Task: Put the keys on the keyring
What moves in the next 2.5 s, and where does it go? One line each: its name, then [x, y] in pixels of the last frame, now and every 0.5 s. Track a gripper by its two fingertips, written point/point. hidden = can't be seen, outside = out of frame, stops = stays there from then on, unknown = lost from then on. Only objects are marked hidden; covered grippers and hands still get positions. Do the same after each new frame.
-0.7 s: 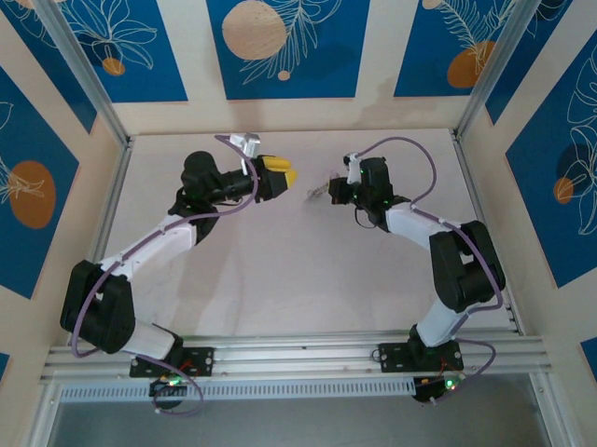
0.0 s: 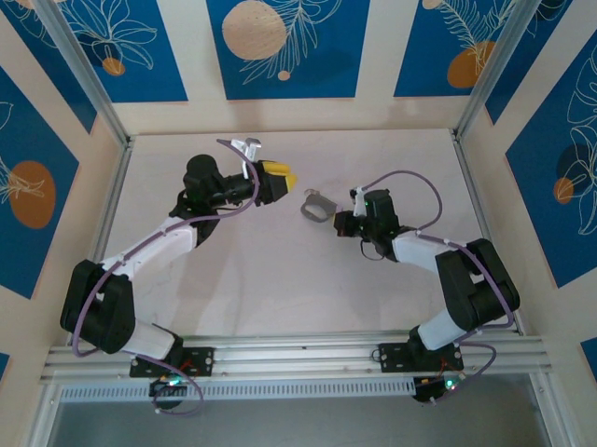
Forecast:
large metal keyring with purple tag: [320, 207] [321, 221] stops
robot's left gripper: [288, 169]/[295, 177] [287, 173]/[295, 181] [255, 176]/[277, 186] [194, 194]/[229, 199] [175, 215]/[209, 217] [176, 213]/[208, 215]
robot's right gripper: [335, 218]/[335, 218] [332, 250]/[343, 252] [365, 217]/[388, 223] [408, 194]/[434, 214] [412, 200]/[443, 213] [377, 215]/[406, 216]

